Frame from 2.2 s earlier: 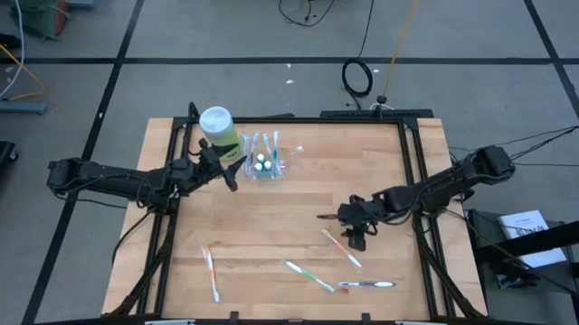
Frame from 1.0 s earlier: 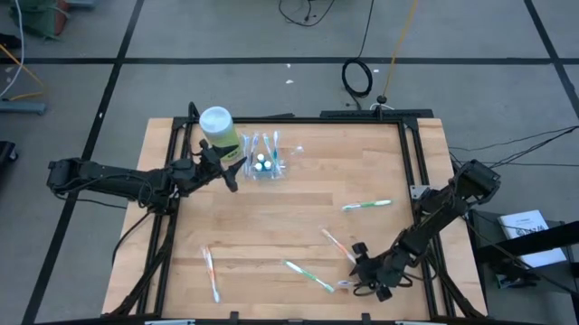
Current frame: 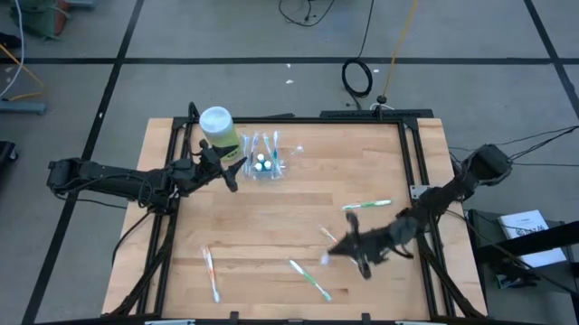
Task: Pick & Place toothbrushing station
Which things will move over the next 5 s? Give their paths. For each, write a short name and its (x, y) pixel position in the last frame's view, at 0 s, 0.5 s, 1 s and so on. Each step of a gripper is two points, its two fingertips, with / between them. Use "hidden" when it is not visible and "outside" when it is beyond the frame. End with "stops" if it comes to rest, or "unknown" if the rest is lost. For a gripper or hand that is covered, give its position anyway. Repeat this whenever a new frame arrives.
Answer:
purple and white toothbrush: (341, 256) (308, 198) (278, 157) (271, 155) (268, 156) (265, 157) stops
robot's left gripper: (239, 146)/(247, 157) (239, 146)/(247, 157) (239, 146)/(247, 157) (241, 149)/(249, 160) (241, 149)/(249, 161) (241, 149)/(249, 161) (241, 149)/(249, 161) (250, 167)/(254, 181) (256, 216)/(252, 232) (227, 270)/(217, 283) (223, 278)/(212, 289)
robot's right gripper: (330, 255)/(329, 255) (313, 174)/(313, 174) (275, 148)/(275, 148) (269, 140)/(269, 140) (270, 146)/(270, 146) (268, 151)/(270, 147) (266, 155)/(269, 148) (298, 190)/(299, 184) (314, 196)/(314, 190) stops

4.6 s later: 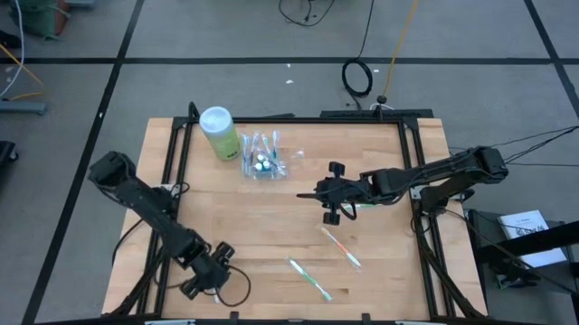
orange and white toothbrush: (212, 274) (218, 270) (229, 259) (247, 203) (247, 167) (247, 159) stops
robot's left gripper: (224, 274)/(213, 286) (223, 279)/(214, 287) (238, 265)/(237, 266) (268, 203)/(268, 204) (250, 151)/(250, 151) (245, 152)/(245, 152) (242, 152)/(243, 153) (238, 150)/(245, 156) (231, 146)/(243, 154) (232, 153)/(246, 161) (225, 156)/(239, 165)
robot's right gripper: (313, 196)/(314, 190) (312, 196)/(313, 190) (311, 195)/(312, 190) (309, 195)/(310, 189) (309, 195)/(310, 189) (308, 194)/(309, 189) (310, 197)/(311, 191) (325, 204)/(325, 197) (356, 208)/(355, 197) (354, 211)/(353, 200) (347, 210)/(347, 208)

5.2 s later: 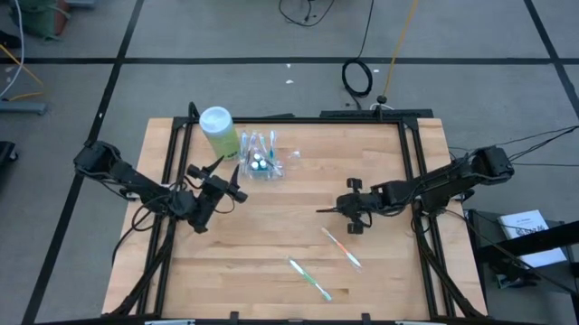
green and white toothbrush: hidden (318, 187) (292, 166) (272, 158) stops
robot's left gripper: (225, 156)/(239, 164) (225, 156)/(239, 164) (224, 155)/(239, 163) (224, 155)/(239, 163) (224, 155)/(239, 163) (224, 155)/(239, 163) (224, 155)/(239, 163) (225, 157)/(239, 166) (254, 182)/(262, 198) (294, 230)/(291, 247) (323, 280)/(314, 294)
robot's right gripper: (338, 208)/(338, 207) (307, 179)/(307, 179) (287, 155)/(287, 155) (269, 150)/(269, 150) (272, 152)/(272, 152) (278, 146)/(279, 145) (276, 154)/(280, 147) (287, 172)/(291, 165) (316, 191)/(318, 183) (330, 198)/(333, 190) (326, 205)/(329, 198)

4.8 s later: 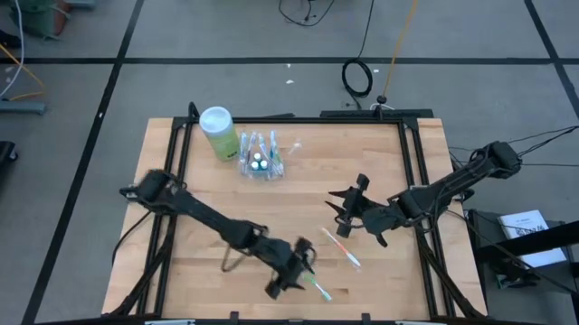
green and white toothbrush: (309, 280) (309, 280) (305, 278) (295, 270) (253, 209) (246, 172) (251, 157) (252, 146) (247, 149) (242, 152) (238, 155)
robot's left gripper: (314, 273)/(304, 288) (325, 281)/(318, 294) (319, 284)/(319, 285) (306, 275)/(306, 276) (267, 206)/(267, 207) (250, 166)/(250, 167) (256, 150)/(256, 150) (254, 135)/(254, 136) (256, 141)/(256, 141) (254, 149)/(254, 149) (244, 149)/(244, 150)
robot's right gripper: (326, 200)/(329, 193) (327, 212)/(329, 205) (327, 215)/(329, 207) (327, 214)/(329, 206) (326, 204)/(328, 196) (324, 191)/(328, 185) (324, 190)/(328, 183) (323, 182)/(326, 175) stops

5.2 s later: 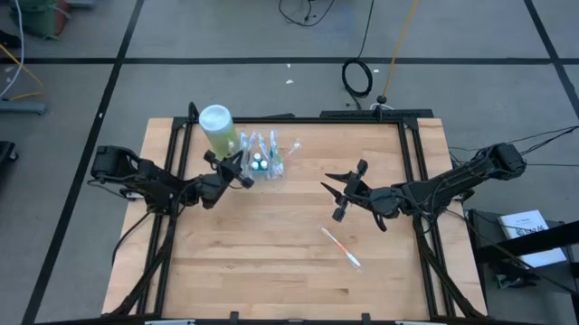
orange and white toothbrush: (341, 247) (341, 247) (341, 247) (341, 247) (341, 247) (340, 247) (340, 246) (328, 230) (310, 204) (291, 179) (270, 156)
robot's left gripper: (243, 151)/(243, 152) (242, 152)/(246, 154) (241, 148)/(252, 154) (259, 171)/(270, 182) (274, 202)/(277, 216) (272, 188)/(277, 201) (272, 188)/(277, 201) (272, 190)/(277, 203) (272, 190)/(277, 203) (261, 178)/(266, 191) (251, 173)/(256, 187)
robot's right gripper: (322, 181)/(326, 174) (325, 184)/(328, 177) (319, 190)/(322, 183) (313, 198)/(315, 190) (326, 227)/(327, 221) (327, 235)/(328, 229) (322, 235)/(323, 229) (324, 235)/(326, 229) (306, 225)/(306, 225) (287, 173)/(287, 173) (266, 146)/(266, 146)

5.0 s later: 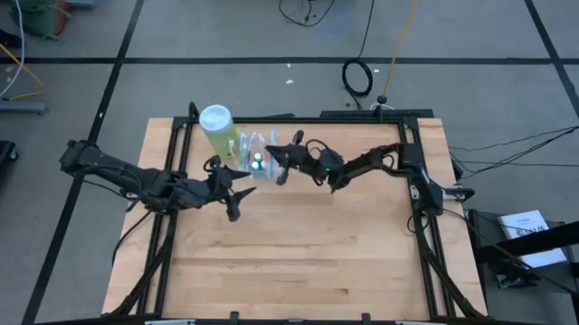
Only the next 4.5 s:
robot's left gripper: (251, 173)/(256, 187) (250, 174)/(256, 187) (250, 174)/(256, 187) (250, 174)/(256, 187) (248, 174)/(253, 188) (239, 170)/(243, 184) (229, 168)/(232, 182) (205, 162)/(208, 176) (211, 166)/(213, 180) (210, 167)/(212, 180)
robot's right gripper: (266, 146)/(266, 146) (269, 141)/(269, 141) (267, 155)/(267, 155) (266, 159)/(267, 157) (274, 169)/(277, 161) (300, 170)/(303, 160) (329, 168)/(332, 159) (350, 165)/(353, 156) (359, 167)/(362, 158) (365, 167)/(368, 158)

